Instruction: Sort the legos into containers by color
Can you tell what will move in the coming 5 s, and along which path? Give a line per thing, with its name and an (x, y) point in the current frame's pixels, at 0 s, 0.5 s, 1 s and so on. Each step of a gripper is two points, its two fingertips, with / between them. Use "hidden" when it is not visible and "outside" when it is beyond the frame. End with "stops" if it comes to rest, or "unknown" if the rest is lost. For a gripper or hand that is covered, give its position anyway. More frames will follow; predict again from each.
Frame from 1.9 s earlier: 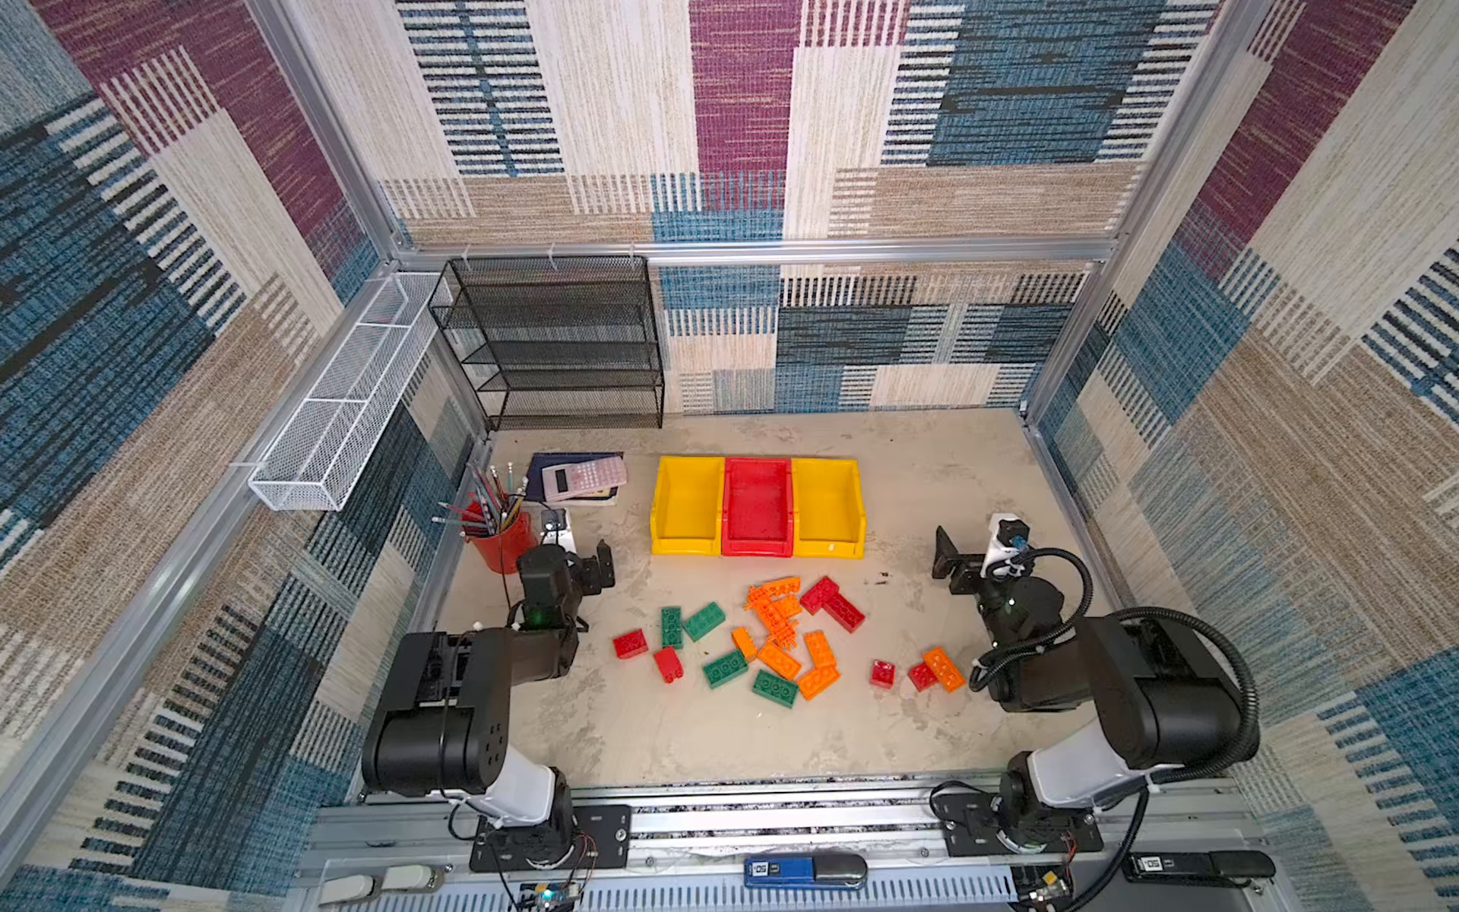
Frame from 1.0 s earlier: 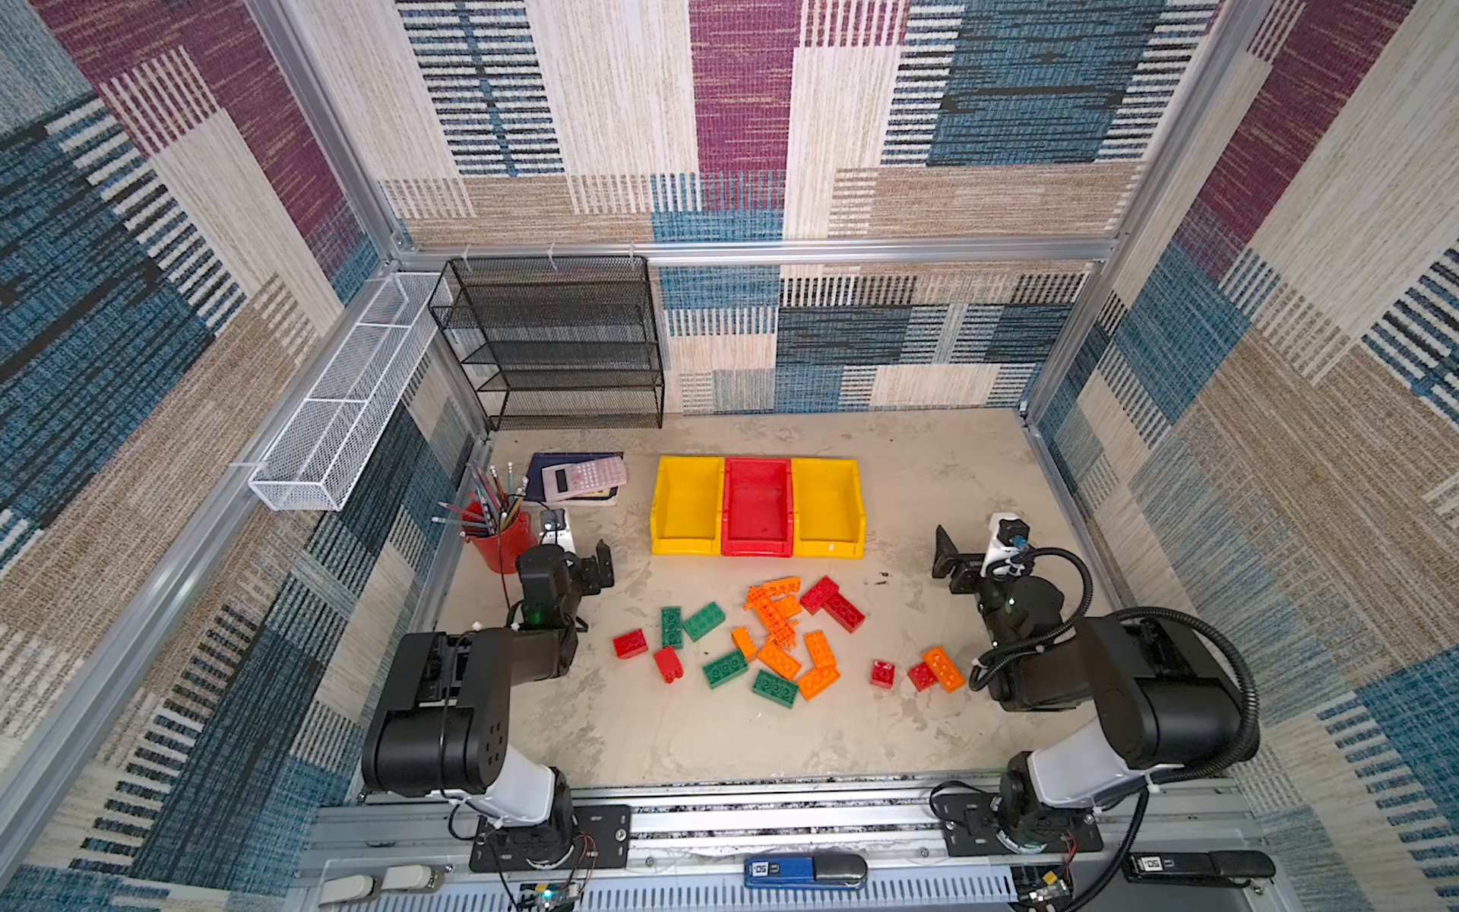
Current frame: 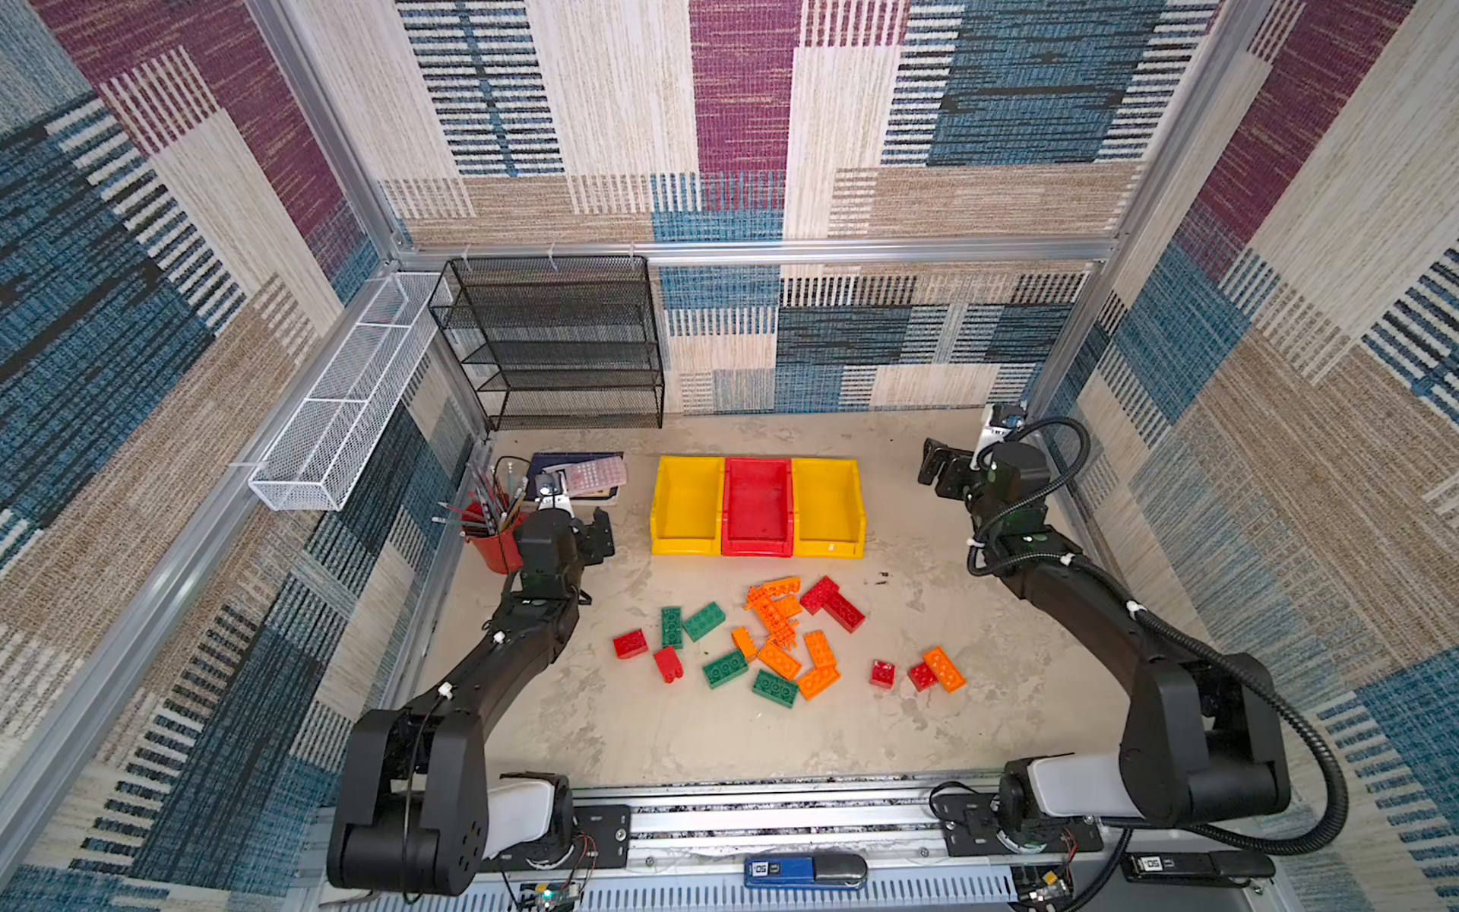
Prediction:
red lego brick: (843, 611) (843, 611) (843, 611) hidden hidden hidden hidden hidden hidden (832, 495) (832, 495)
left gripper: (600, 511)/(609, 543) (712, 581)/(705, 626) (748, 635)/(734, 681) (743, 645)/(729, 691) (742, 645)/(726, 692) (737, 648)/(722, 695) (730, 653)/(716, 698) (736, 643)/(721, 690) (743, 629)/(727, 682) (729, 654)/(716, 698) (727, 658)/(712, 704)
right gripper: (928, 440)/(921, 479) (871, 518)/(872, 555) (833, 585)/(843, 618) (825, 602)/(839, 634) (827, 605)/(839, 632) (829, 608)/(839, 632) (824, 574)/(832, 600) (812, 504)/(818, 534) (805, 479)/(809, 513) (825, 563)/(828, 597) (813, 575)/(818, 603)

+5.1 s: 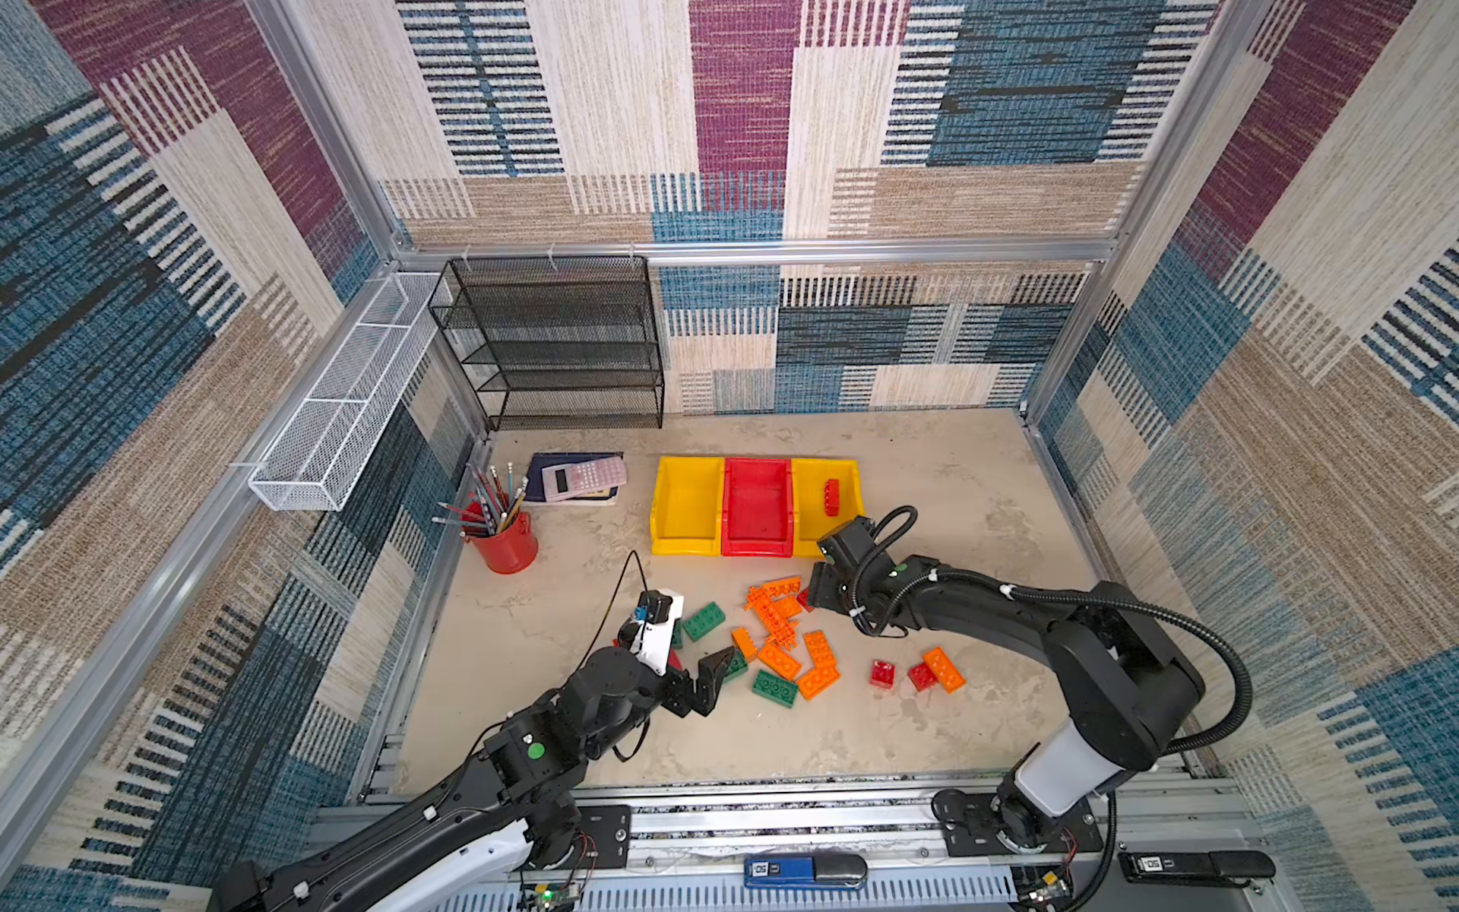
red lego brick: (816, 593) (817, 594) (818, 597) hidden hidden hidden (809, 499) stops
left gripper: (727, 659)/(711, 705) (725, 666)/(707, 714) (726, 667)/(707, 714) (737, 661)/(718, 709) (766, 640)/(744, 690) (765, 634)/(744, 684) (754, 640)/(735, 688) (723, 654)/(702, 709) stops
right gripper: (812, 577)/(816, 604) (796, 584)/(810, 605) (805, 592)/(817, 610) (817, 577)/(823, 597) (818, 511)/(823, 535) (811, 489)/(815, 521) (797, 532)/(803, 567) (755, 595)/(766, 629) (745, 602)/(757, 634) (745, 611)/(759, 641) (742, 614)/(758, 641)

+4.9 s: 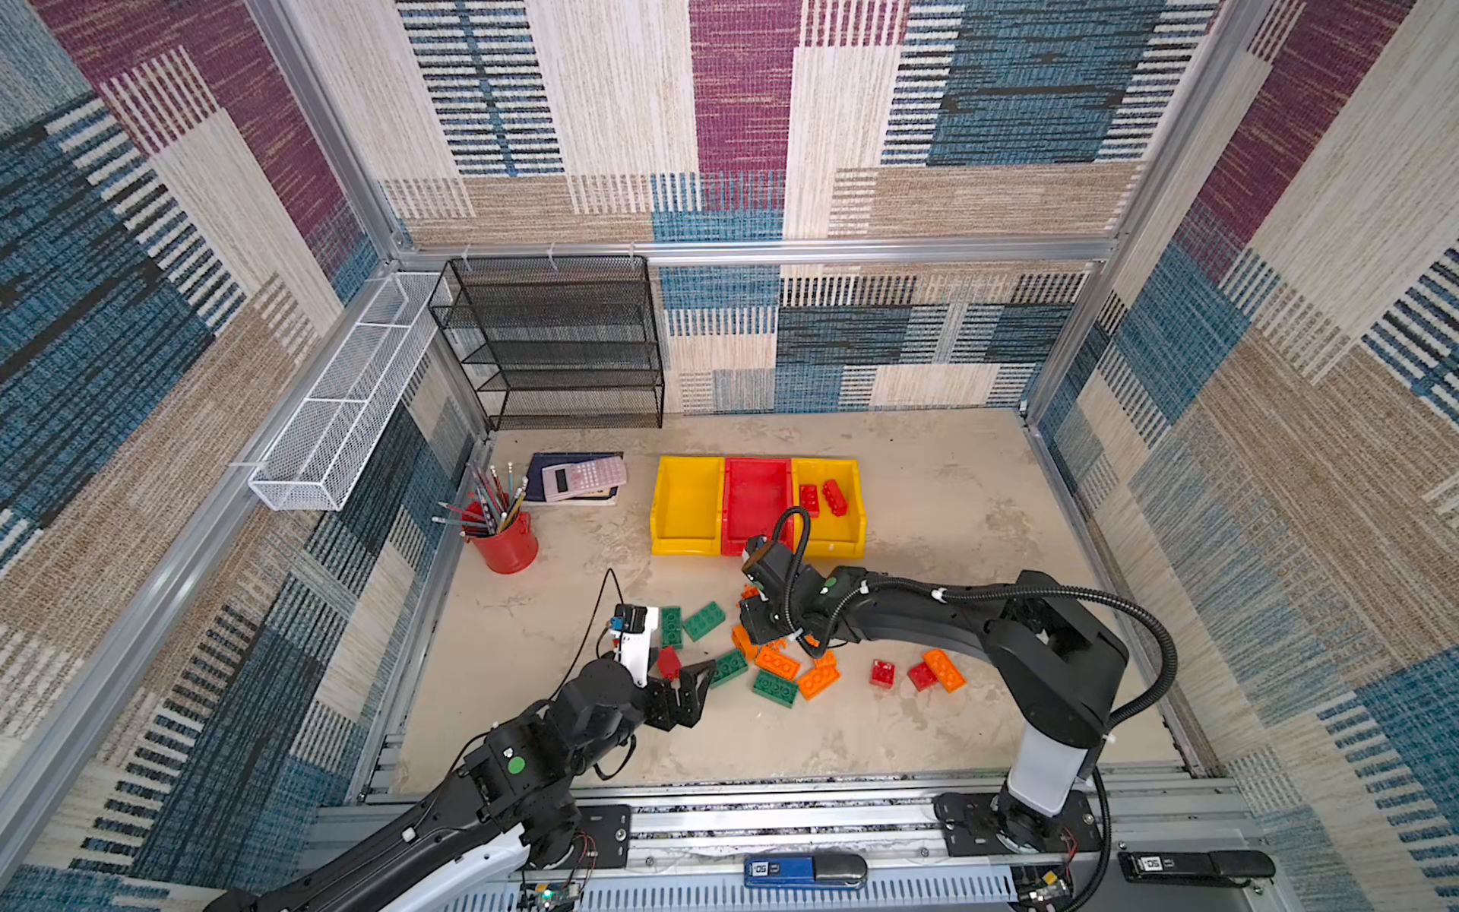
long orange lego piece: (764, 620) (766, 618) (768, 576) (769, 520) (762, 512) (754, 511) stops
right gripper: (741, 613)/(757, 641) (750, 616)/(764, 641) (750, 577)/(762, 606) (754, 515)/(763, 543) (740, 493)/(750, 525) (753, 548)/(762, 581) (760, 583)/(768, 617) (758, 581)/(765, 615) (756, 581)/(763, 613) (762, 580)/(771, 610) (755, 555)/(764, 586)

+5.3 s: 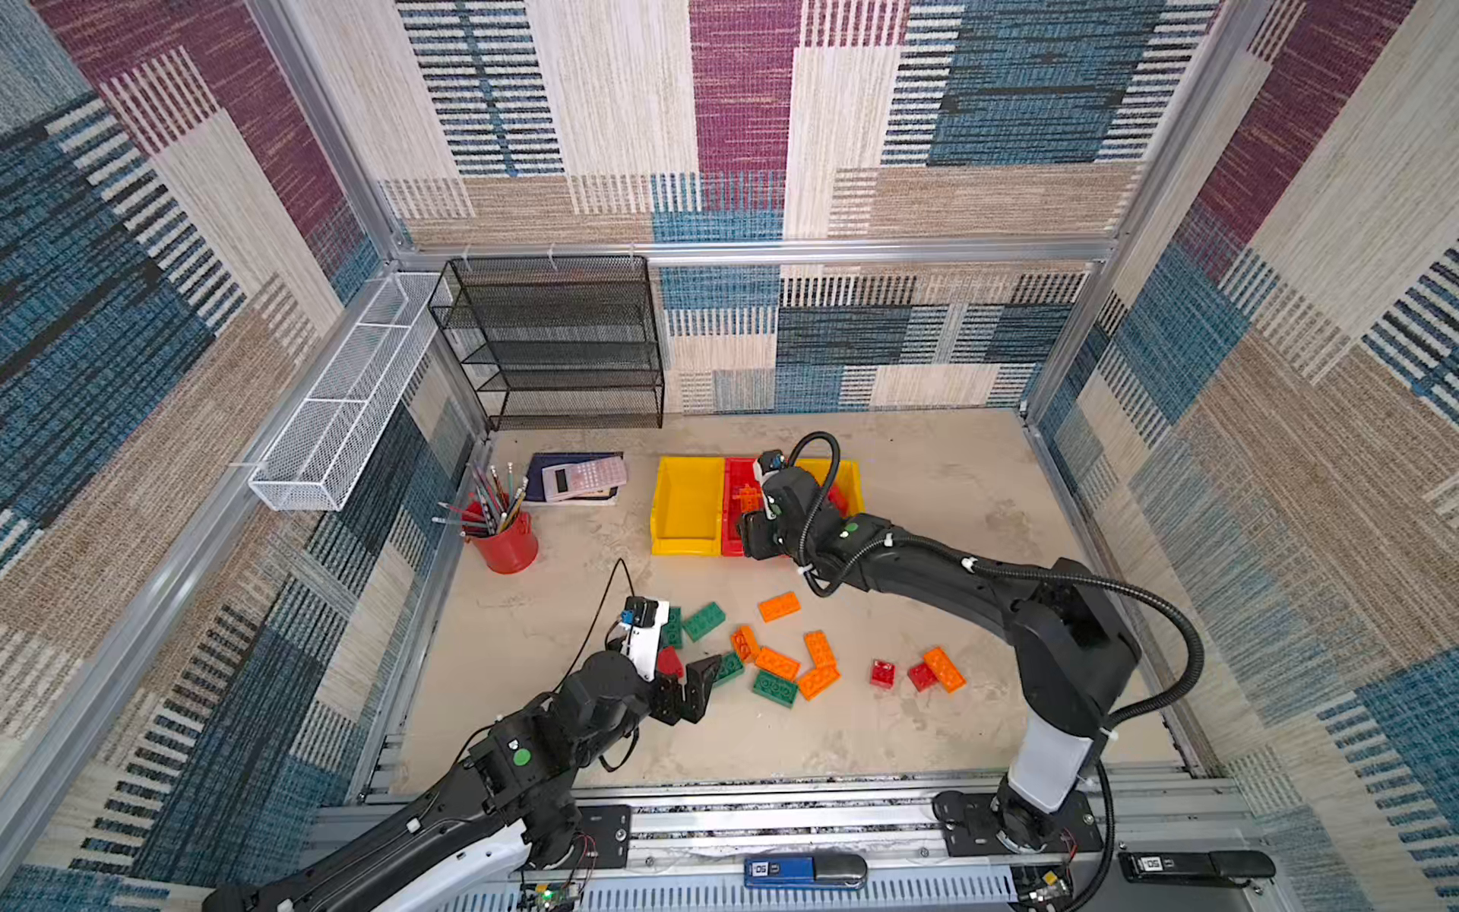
small orange lego brick: (743, 643) (743, 643) (743, 643) (743, 643) (743, 643) (743, 643) (740, 625) (735, 605) (734, 604) hidden hidden
left gripper: (720, 657)/(700, 711) (720, 657)/(700, 711) (711, 657)/(693, 711) (701, 663)/(684, 718) stops
right gripper: (741, 524)/(750, 556) (734, 497)/(743, 531) (732, 533)/(745, 567) (731, 578)/(745, 610) (729, 629)/(745, 659) (731, 629)/(747, 657) (731, 614)/(745, 644) (727, 598)/(741, 631) (721, 590)/(734, 623) (712, 576)/(723, 608) (719, 570)/(727, 600)

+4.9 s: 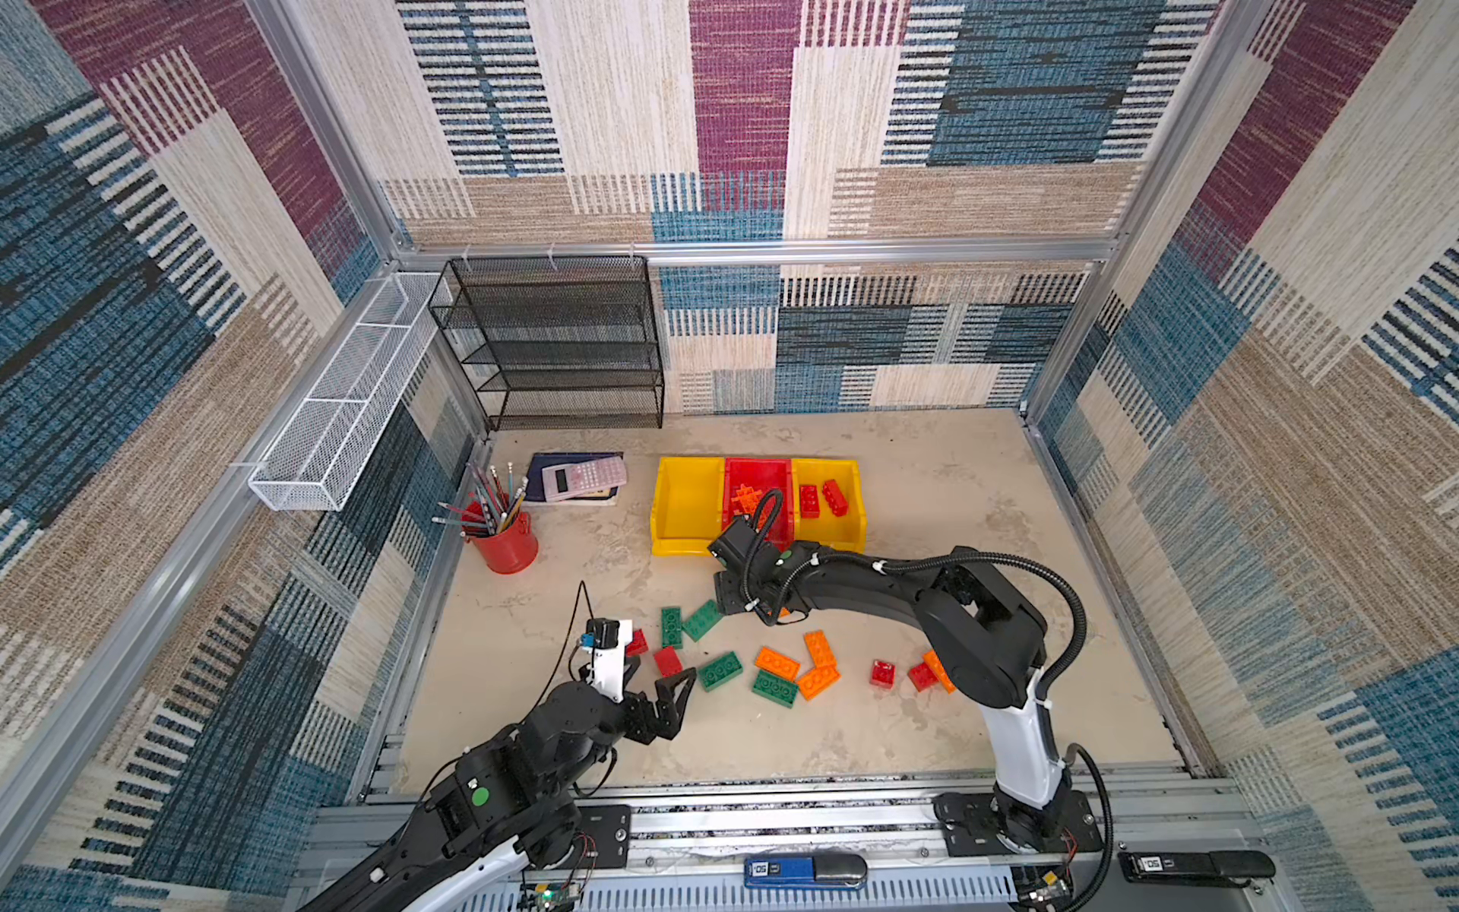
orange lego brick: (780, 606) (780, 606) (780, 606) (780, 606) (780, 606) hidden hidden hidden hidden hidden (750, 490)
left gripper: (695, 670)/(675, 727) (706, 666)/(685, 722) (716, 661)/(695, 716) (727, 653)/(705, 709) (737, 669)/(710, 722) (744, 689)/(714, 738) (744, 693)/(712, 742) (744, 692)/(712, 742) (745, 690)/(713, 738) stops
right gripper: (716, 581)/(725, 611) (727, 540)/(734, 569) (738, 498)/(743, 526) (742, 472)/(747, 502) (751, 534)/(760, 567) (757, 597)/(770, 631) (755, 601)/(767, 632) (750, 570)/(761, 600) (741, 514)/(751, 544) (735, 472)/(744, 504) (759, 519)/(769, 554)

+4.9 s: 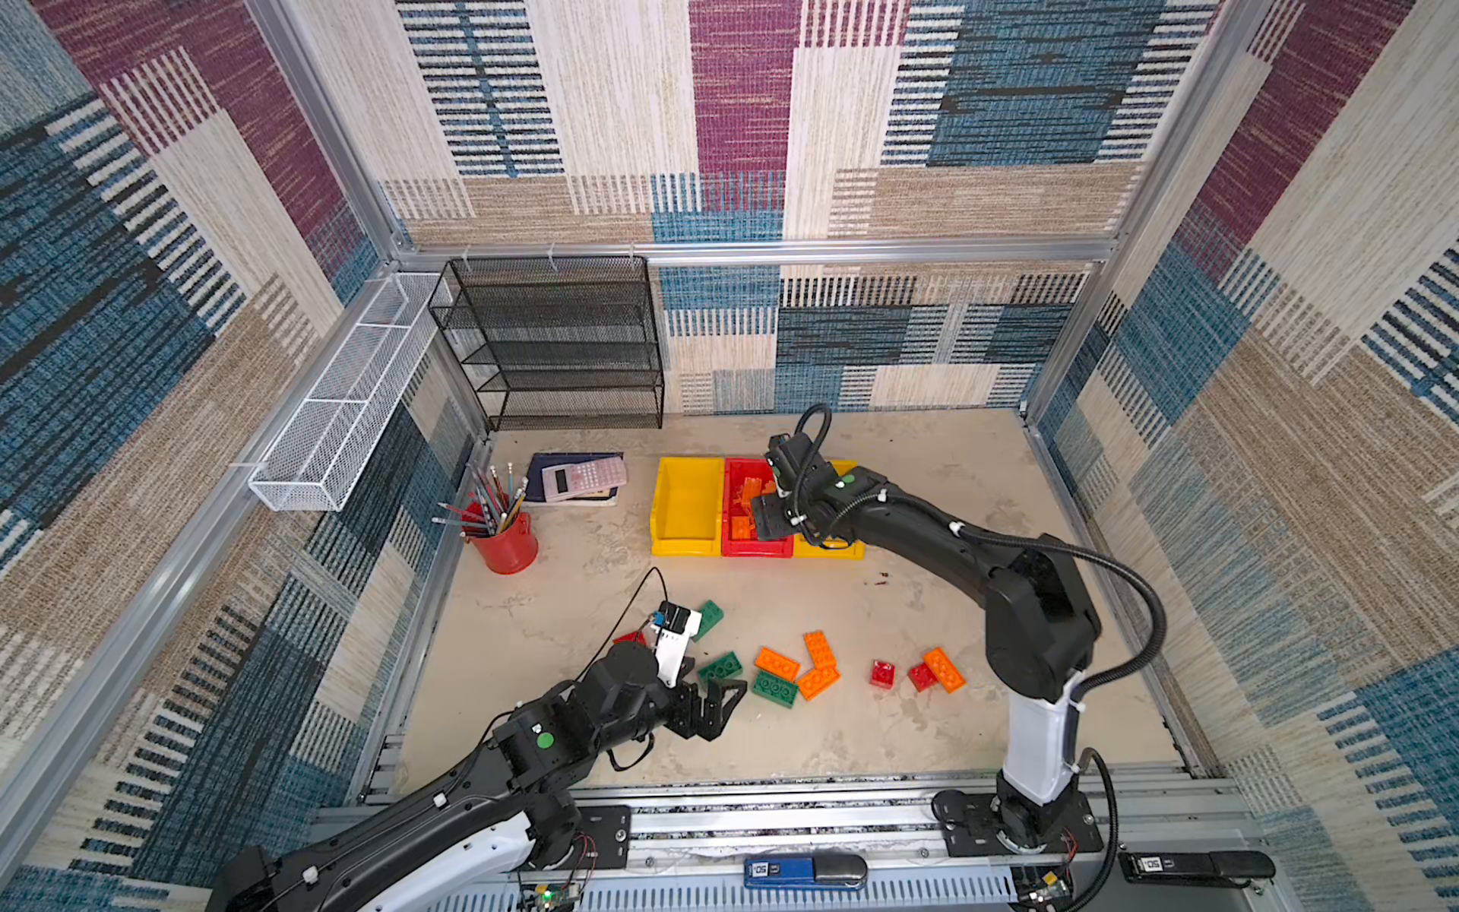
orange lego brick: (818, 648) (818, 648) hidden hidden hidden hidden (755, 524) stops
left gripper: (748, 682)/(718, 732) (755, 687)/(723, 735) (755, 690)/(723, 738) (753, 691)/(721, 739) (747, 689)/(717, 739) (743, 686)/(714, 734) (745, 682)/(715, 732) (741, 684)/(709, 736) (736, 685)/(705, 737) (729, 688)/(699, 741) (721, 694)/(691, 748)
right gripper: (752, 504)/(761, 538) (793, 596)/(805, 632) (799, 626)/(812, 660) (796, 613)/(807, 646) (765, 529)/(774, 559) (748, 475)/(755, 505) (758, 490)/(767, 522) (770, 615)/(787, 651) (769, 650)/(787, 684) (763, 663)/(783, 698) (757, 681)/(779, 715)

